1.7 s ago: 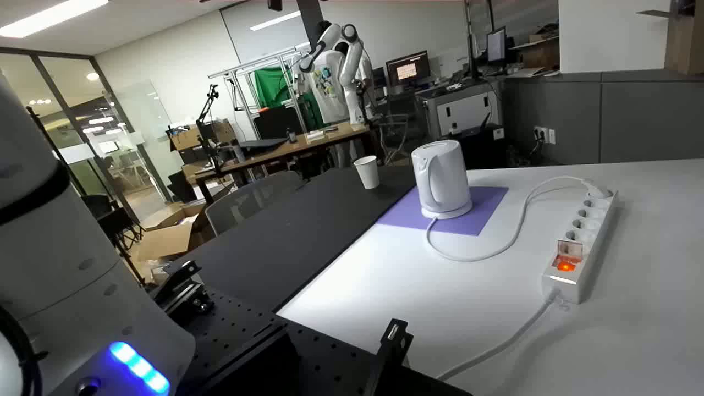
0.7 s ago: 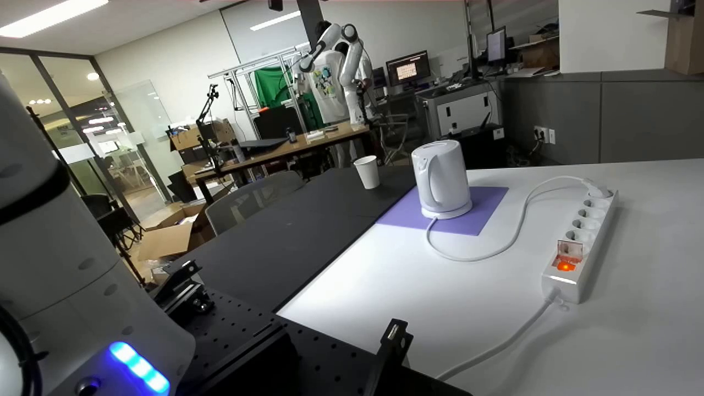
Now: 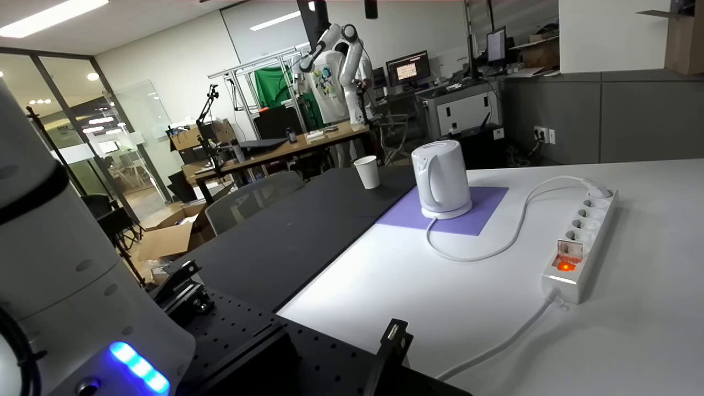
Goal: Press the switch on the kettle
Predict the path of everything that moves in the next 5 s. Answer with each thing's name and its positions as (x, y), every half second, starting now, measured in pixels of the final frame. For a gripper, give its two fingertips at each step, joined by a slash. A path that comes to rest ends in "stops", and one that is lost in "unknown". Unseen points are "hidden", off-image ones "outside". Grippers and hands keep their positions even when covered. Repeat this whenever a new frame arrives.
gripper: (371, 16)/(326, 27) (410, 85)/(388, 89) (424, 127)/(424, 127) (432, 135)/(432, 135) (432, 134)/(432, 134) (424, 148)/(423, 148) (423, 166)/(423, 166) stops

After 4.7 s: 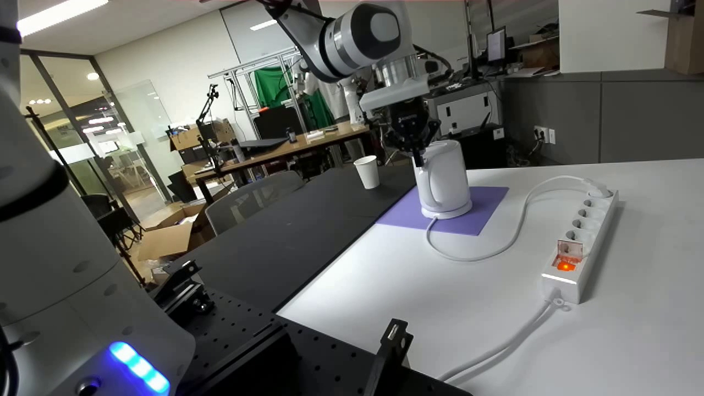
gripper: (421, 165)/(420, 165) (422, 168)/(422, 169) (422, 184)/(421, 184) (419, 175)/(419, 175) (417, 165)/(417, 165) (417, 166)/(416, 166) (416, 163)/(415, 163) (418, 162)/(418, 162) (421, 163)/(421, 163) stops

